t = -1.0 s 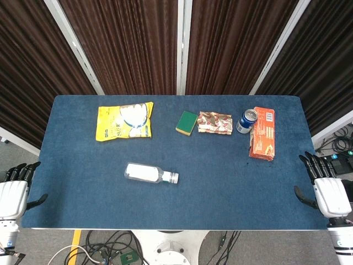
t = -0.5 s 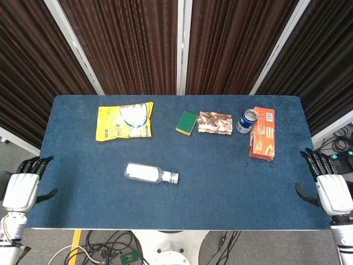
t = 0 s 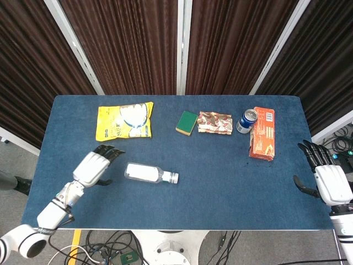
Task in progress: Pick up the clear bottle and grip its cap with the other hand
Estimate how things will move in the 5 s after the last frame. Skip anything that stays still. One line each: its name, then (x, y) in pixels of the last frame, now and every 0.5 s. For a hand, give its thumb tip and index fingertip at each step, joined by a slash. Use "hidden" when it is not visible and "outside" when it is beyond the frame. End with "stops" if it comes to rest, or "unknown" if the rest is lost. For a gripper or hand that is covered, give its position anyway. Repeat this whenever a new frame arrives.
clear plastic bottle: (149, 173) (149, 173) (153, 172) (162, 172) (169, 172) (170, 173) stops
white bottle cap: (175, 178) (175, 179) (180, 173) (189, 170) (196, 170) (197, 171) stops
left robot hand: (111, 181)/(125, 152) (129, 181)/(142, 157) (142, 181)/(150, 161) (153, 183)/(157, 163) (160, 183)/(162, 163) stops
right robot hand: (294, 176)/(298, 144) (294, 176)/(298, 144) (280, 176)/(280, 147) (244, 179)/(237, 156) (218, 180)/(208, 162) (213, 181)/(203, 163) (210, 181)/(200, 164) (209, 181)/(199, 164) (209, 182)/(198, 164) (208, 180)/(197, 162) (205, 177)/(195, 160)

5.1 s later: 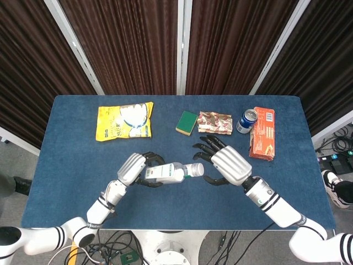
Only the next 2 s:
clear plastic bottle: (172, 172) (171, 172) (169, 171) (157, 167) (138, 161)
white bottle cap: (199, 169) (199, 168) (201, 167) (211, 168) (219, 175)
left robot hand: (162, 184)/(164, 164) (162, 184)/(164, 164) (160, 183)/(162, 163) (149, 178)/(151, 158) (127, 173)/(130, 143)
right robot hand: (204, 177)/(194, 159) (202, 175)/(193, 161) (204, 174)/(197, 160) (213, 174)/(207, 161) (221, 181)/(216, 168)

